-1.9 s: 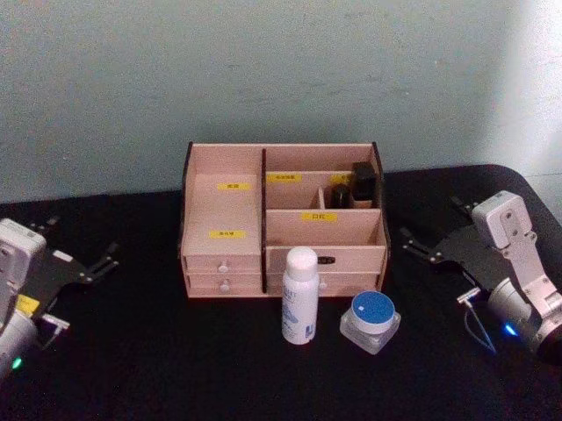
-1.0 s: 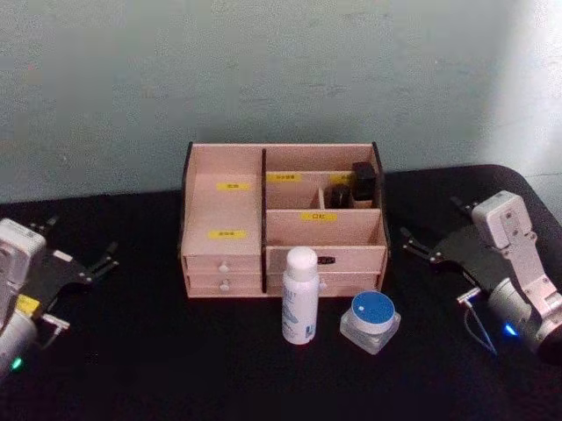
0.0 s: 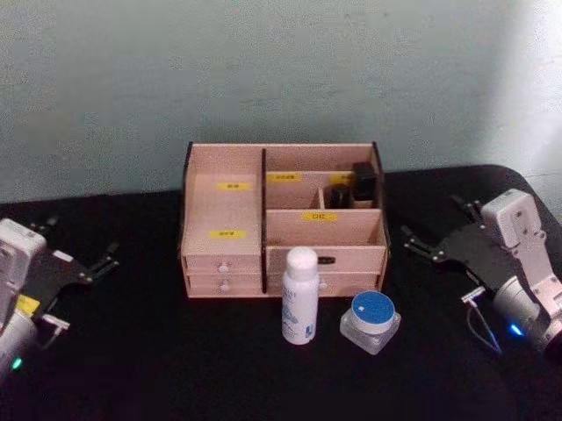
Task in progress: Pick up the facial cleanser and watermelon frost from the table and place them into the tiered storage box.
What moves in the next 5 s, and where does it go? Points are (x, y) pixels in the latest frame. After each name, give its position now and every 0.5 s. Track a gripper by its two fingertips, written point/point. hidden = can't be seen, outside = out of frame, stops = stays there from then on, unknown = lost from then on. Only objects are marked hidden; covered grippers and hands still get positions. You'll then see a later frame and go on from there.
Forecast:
robot's right gripper: (407, 229)/(455, 199) (410, 240)/(456, 205) (375, 301)/(409, 251) (344, 333)/(371, 282) (326, 326)/(353, 278) (304, 316)/(333, 272) (292, 309)/(322, 267) (282, 303)/(313, 263) (281, 302)/(312, 263) stops

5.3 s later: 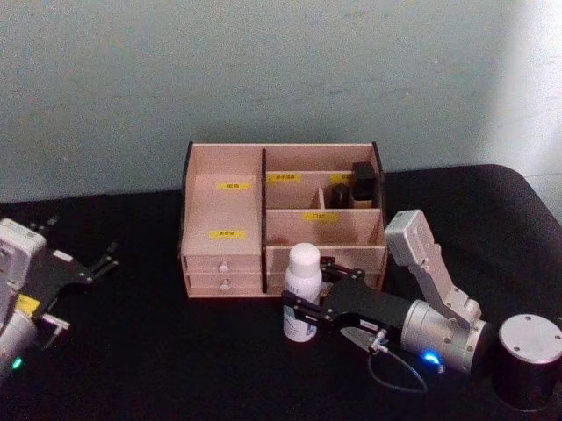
white spray bottle: (302, 292) (302, 292) (310, 250) (319, 208) (317, 171) (311, 158) (308, 161) (305, 172) (304, 180) stops
robot's right gripper: (287, 294)/(305, 270) (287, 294)/(305, 270) (297, 282)/(315, 257) (305, 211)/(327, 190) (303, 161)/(328, 144) (294, 156)/(320, 141) (293, 156)/(318, 141) (290, 172)/(314, 156) (290, 178)/(314, 163) stops

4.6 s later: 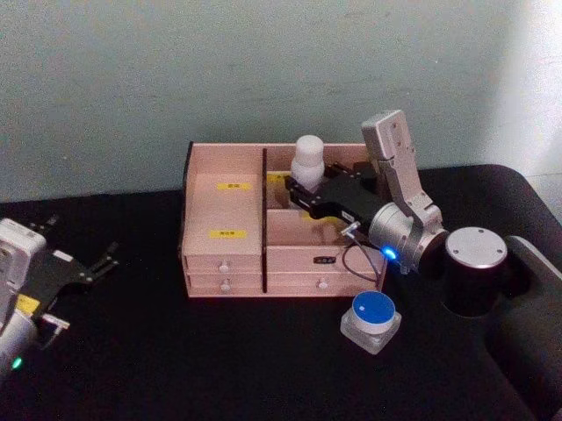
robot's right gripper: (290, 179)/(315, 164) (287, 181)/(319, 162) (283, 184)/(324, 159) (301, 174)/(343, 147) (342, 208)/(381, 174) (367, 262)/(402, 221) (362, 303)/(393, 262) (360, 323)/(390, 282) (360, 330)/(389, 290) (358, 333)/(387, 294) (356, 331)/(385, 293)

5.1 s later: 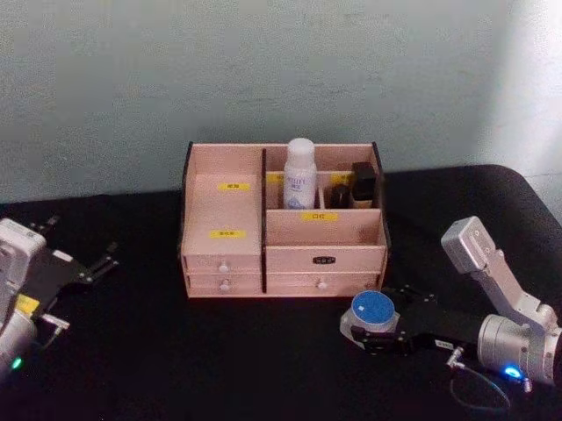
clear jar with blue lid: (371, 322) (371, 322) (371, 322) (371, 322) (371, 322) (371, 322) (371, 322) (371, 322) (354, 303) (332, 280) (306, 253)
robot's right gripper: (356, 331)/(385, 293) (356, 331)/(386, 294) (355, 330)/(386, 293) (356, 329)/(386, 293) (356, 329)/(386, 293) (357, 326)/(383, 295) (359, 323)/(381, 297) (359, 324)/(381, 297) (356, 321)/(377, 293) (332, 296)/(352, 266) (296, 256)/(316, 223)

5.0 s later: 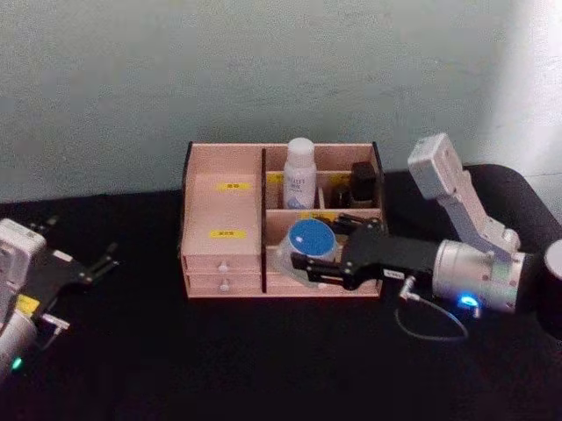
clear jar with blue lid: (306, 253) (272, 238) (249, 225) (243, 217) (237, 209) (234, 203) (231, 204) (227, 205) stops
robot's right gripper: (296, 256)/(316, 223) (262, 242)/(283, 210) (236, 230)/(258, 200) (220, 214)/(243, 187) (219, 207)/(242, 182) (221, 204)/(245, 181) (222, 204)/(246, 181) (219, 209)/(251, 179) (222, 205)/(256, 172) (275, 247)/(304, 206) (388, 239)/(425, 205)

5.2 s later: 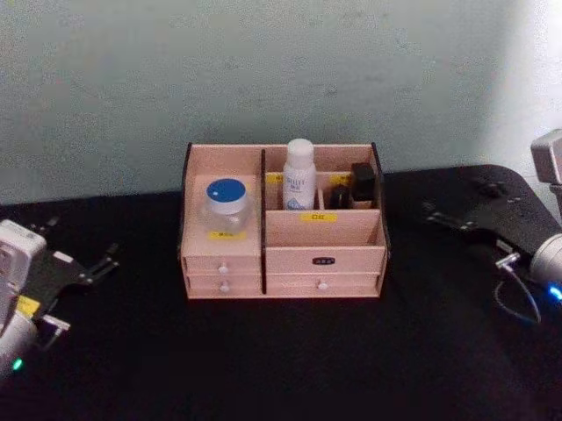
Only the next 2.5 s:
robot's right gripper: (429, 207)/(477, 183) (439, 223)/(490, 200) (437, 228)/(487, 205) stops

